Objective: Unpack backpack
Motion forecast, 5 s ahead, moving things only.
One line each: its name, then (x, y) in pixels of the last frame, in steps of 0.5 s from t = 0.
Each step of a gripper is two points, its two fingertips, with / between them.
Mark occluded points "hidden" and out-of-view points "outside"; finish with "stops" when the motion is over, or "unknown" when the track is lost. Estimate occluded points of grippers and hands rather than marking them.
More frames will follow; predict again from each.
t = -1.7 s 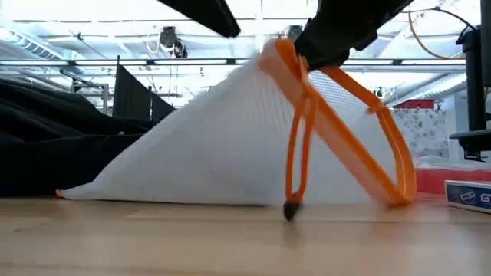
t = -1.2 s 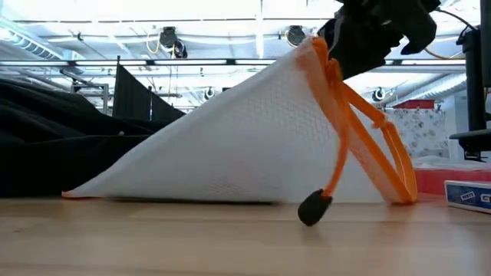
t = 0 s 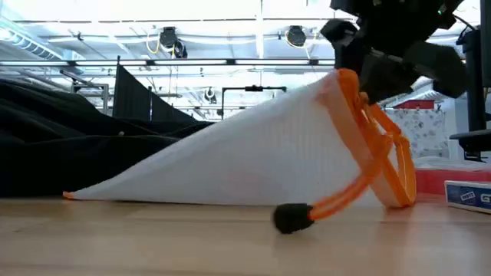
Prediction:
white mesh pouch with orange zipper: (278, 152) (276, 147) (274, 142) (279, 134) (265, 124) (253, 118) (245, 120) (236, 122) (221, 125) (216, 126) (216, 127)
small red and white box: (242, 183) (237, 182) (232, 180) (222, 178) hidden hidden hidden hidden (243, 174) stops
left gripper: outside outside outside (226, 89)/(198, 93) (215, 68)/(182, 73) (215, 58)/(182, 64) (230, 65)/(206, 71) (245, 71)/(229, 78) (234, 33)/(224, 39) (230, 7)/(223, 11) (229, 19)/(220, 24)
right gripper: (359, 101)/(353, 94) (337, 89)/(332, 82) (315, 76)/(310, 70) (313, 60)/(308, 54) (337, 44)/(331, 39) (342, 36)/(337, 31) (321, 40)/(316, 35) (300, 44)/(295, 39) (295, 43)/(290, 38) stops

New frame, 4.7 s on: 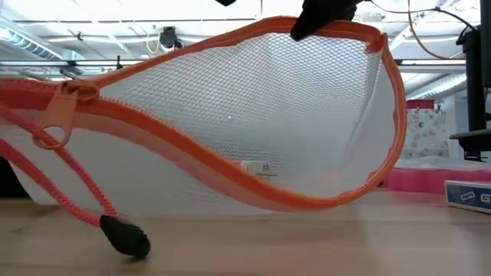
white mesh pouch with orange zipper: (216, 126) (216, 127) (218, 125) (232, 124) (254, 132) (251, 134) (248, 133) (238, 136) (225, 141) (217, 146) (212, 147)
small red and white box: (245, 174) (245, 174) (235, 176) (217, 181) stops
left gripper: (232, 2)/(225, 5) (229, 36)/(214, 42) (221, 69)/(204, 74) (215, 82)/(206, 83) (227, 88)/(219, 89) (218, 96)/(211, 97) (215, 95)/(208, 96) (218, 92)/(211, 93) (217, 92)/(210, 93) stops
right gripper: (296, 41)/(291, 35) (295, 42)/(290, 37) (295, 43)/(290, 38) (296, 42)/(291, 37) outside (282, 41)/(295, 62) (275, 71)/(296, 88) (250, 111)/(280, 125) (225, 139)/(256, 150) (206, 165)/(234, 172) (196, 189)/(222, 188)

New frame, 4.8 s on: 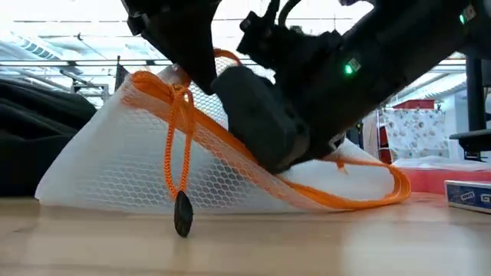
white mesh pouch with orange zipper: (215, 149) (207, 145) (203, 142) (205, 138) stops
small red and white box: (216, 182) (215, 183) (217, 170) (261, 105) (370, 28) (439, 45) (466, 117) (483, 139) (489, 133) hidden hidden
left gripper: (216, 93)/(208, 94) (212, 94)/(205, 95) (207, 94)/(199, 95) (193, 94)/(185, 94) (186, 94)/(178, 94) (186, 95)/(178, 94) (186, 95)/(179, 95) (186, 95)/(179, 95) (188, 94)/(180, 94) stops
right gripper: (196, 188)/(224, 188) (197, 191)/(220, 188) (197, 177)/(219, 173) (241, 106)/(277, 102) outside outside (468, 150)/(477, 138) outside outside outside outside

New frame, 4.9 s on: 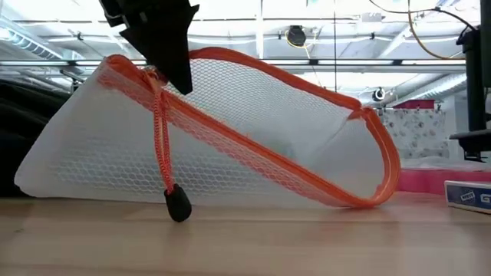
white mesh pouch with orange zipper: (205, 136) (205, 136) (205, 135) (214, 135) (219, 134) (209, 127) (191, 117) (173, 107) (166, 114) (163, 121) (173, 130)
left gripper: (190, 93)/(183, 94) (191, 93)/(184, 94) (194, 91)/(187, 92) (206, 92)/(199, 93) (216, 90)/(209, 91) (212, 75)/(205, 77) (202, 55)/(195, 56) (193, 35)/(186, 35) (192, 33)/(184, 35) (177, 33)/(169, 35) (87, 50)/(79, 53)
right gripper: outside outside outside (374, 6)/(376, 14) (300, 41)/(307, 63) (241, 74)/(252, 98) (225, 90)/(238, 104) (209, 106)/(224, 109) (203, 150)/(219, 151) (202, 183)/(219, 183) (210, 161)/(249, 172)

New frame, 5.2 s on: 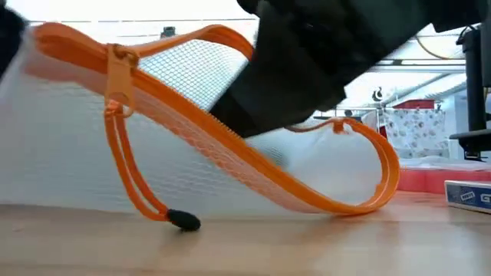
white mesh pouch with orange zipper: (173, 130) (181, 135) (186, 141) (183, 140) (184, 138) (185, 140) (186, 141) (187, 143) (181, 141) (173, 143) (169, 143)
left gripper: (11, 77)/(0, 84) (28, 152)/(8, 158) (46, 186)/(25, 191) (49, 188)/(30, 193) (53, 186)/(34, 192) (63, 183)/(43, 189) (65, 182)/(46, 189) (65, 183)/(46, 189) (63, 181)/(43, 187) (50, 168)/(31, 176) (50, 138)/(33, 144)
right gripper: (192, 138)/(272, 161) (192, 152)/(234, 164) (187, 176)/(214, 179) (191, 187)/(216, 186) (199, 188)/(219, 186) (200, 188)/(219, 187) (211, 184)/(226, 183) (216, 167)/(227, 170) (187, 157)/(200, 162) (179, 173)/(197, 177) (177, 183)/(197, 186)

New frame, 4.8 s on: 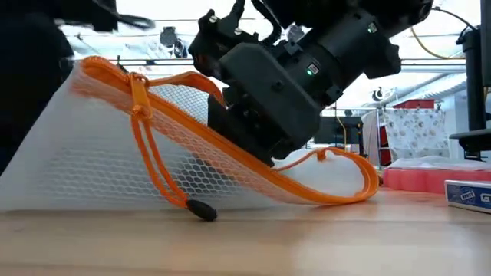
white mesh pouch with orange zipper: (169, 144) (169, 141) (182, 142) (195, 176) (199, 197) (202, 191) (206, 181) (204, 171) (201, 161) (199, 156) (199, 157)
black pen: hidden hidden (188, 166) (199, 186) (210, 200) (214, 201) (216, 201) (212, 198) stops
left gripper: (42, 159)/(23, 169) (61, 106)/(49, 108) (65, 98)/(54, 101) (82, 107)/(71, 109) (94, 103)/(85, 106) (117, 94)/(106, 101) (165, 92)/(148, 103) (201, 95)/(179, 106) (225, 94)/(199, 104) (237, 98)/(209, 106) (242, 106)/(212, 110)
right gripper: (175, 182)/(196, 186) (181, 184)/(199, 186) (233, 159)/(243, 162) (300, 103)/(295, 85) (347, 104)/(322, 57) (349, 153)/(320, 115) (328, 188)/(309, 177) (304, 167)/(288, 156) (280, 144)/(268, 134) (270, 135)/(259, 126) (268, 136)/(257, 126)

